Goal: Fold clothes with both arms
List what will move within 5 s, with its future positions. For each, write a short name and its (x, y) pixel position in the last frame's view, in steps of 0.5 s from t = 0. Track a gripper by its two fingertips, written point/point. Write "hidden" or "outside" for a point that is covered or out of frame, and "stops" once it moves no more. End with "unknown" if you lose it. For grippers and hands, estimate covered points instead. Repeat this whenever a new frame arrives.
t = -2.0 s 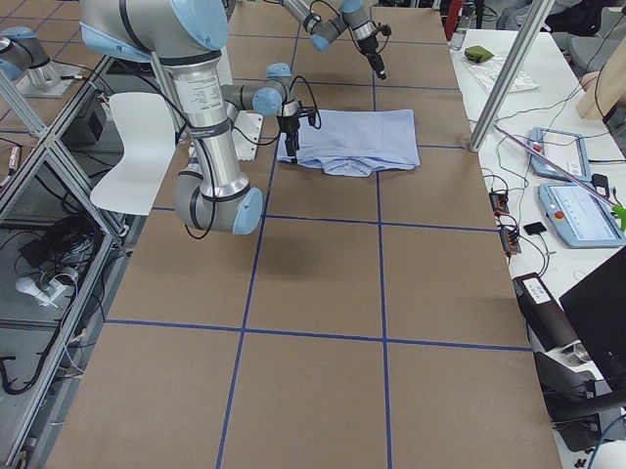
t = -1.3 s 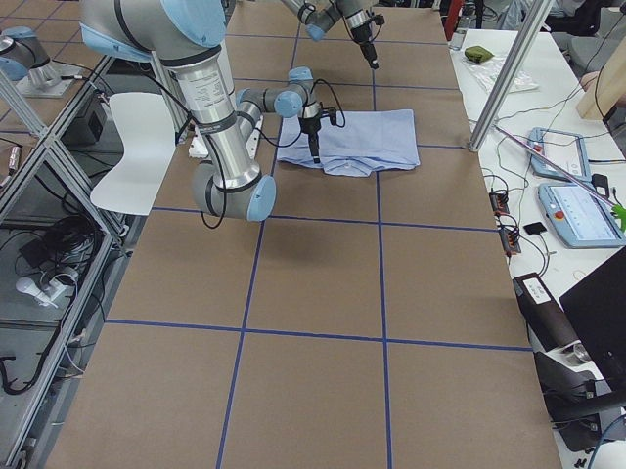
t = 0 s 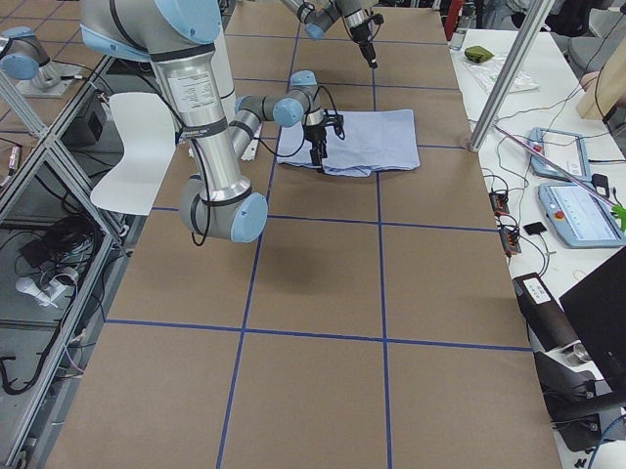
robot's left gripper: (372, 69)/(375, 70) (372, 70)/(375, 71) (372, 70)/(375, 71) (372, 70)/(375, 71) (372, 69)/(375, 70) (372, 69)/(376, 70) (372, 69)/(376, 70) (369, 73)/(373, 73) (331, 94)/(336, 93) (299, 106)/(304, 107) (286, 112)/(291, 114)
robot's right gripper: (323, 158)/(318, 171) (308, 147)/(292, 159) (298, 145)/(279, 155) (298, 149)/(279, 157) (298, 152)/(278, 160) (296, 155)/(282, 161) (290, 155)/(288, 156) (290, 150)/(289, 151) stops

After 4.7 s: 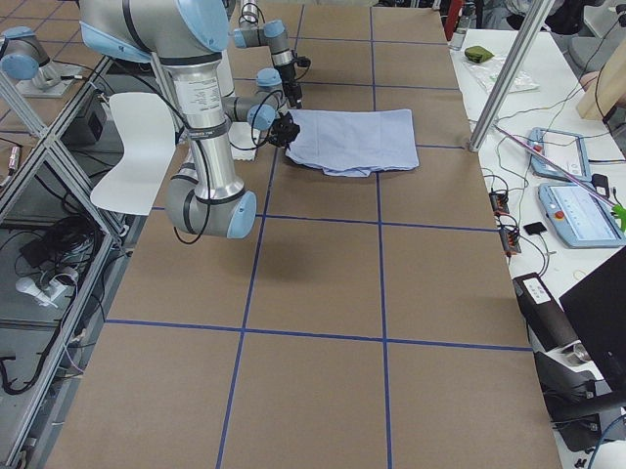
light blue shirt: (352, 141) (352, 141) (352, 141) (355, 140) (361, 140) (367, 140) (373, 140) (379, 140) stops
robot's left gripper: (290, 110)/(296, 112) (286, 113)/(290, 115) (288, 114)/(288, 114) (291, 99)/(291, 99) (327, 82)/(327, 82) (360, 83)/(360, 83) (383, 95)/(383, 95) (405, 98)/(406, 98) (412, 89)/(421, 89) (402, 78)/(408, 80) (395, 45)/(392, 50)
robot's right gripper: (288, 151)/(288, 152) (289, 150)/(288, 151) (289, 150)/(288, 150) (288, 141)/(288, 141) (313, 129)/(312, 129) (352, 127)/(352, 128) (383, 136)/(383, 137) (406, 145)/(404, 146) (430, 137)/(416, 147) (426, 152)/(411, 166) (412, 193)/(405, 213)

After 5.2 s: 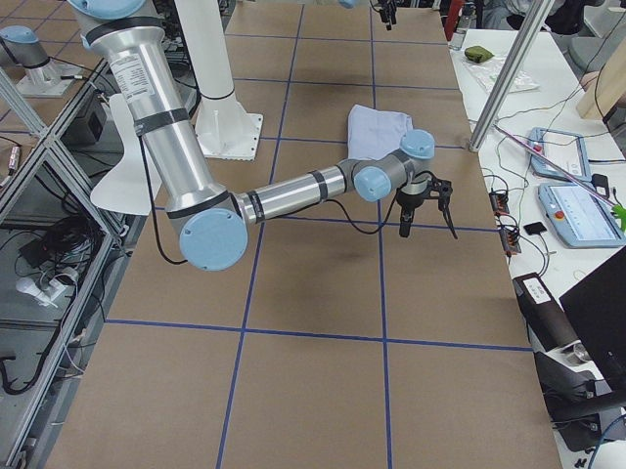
robot's left gripper: (394, 32)/(390, 37) outside/(383, 6) outside outside outside stops
robot's right gripper: (409, 208)/(404, 230) (397, 254)/(397, 282) (370, 273)/(370, 306) (357, 283)/(361, 315) (359, 275)/(362, 307) (354, 274)/(356, 306) (358, 275)/(361, 307) (360, 278)/(363, 309) (361, 275)/(364, 306) (368, 268)/(373, 299) (371, 269)/(376, 299)

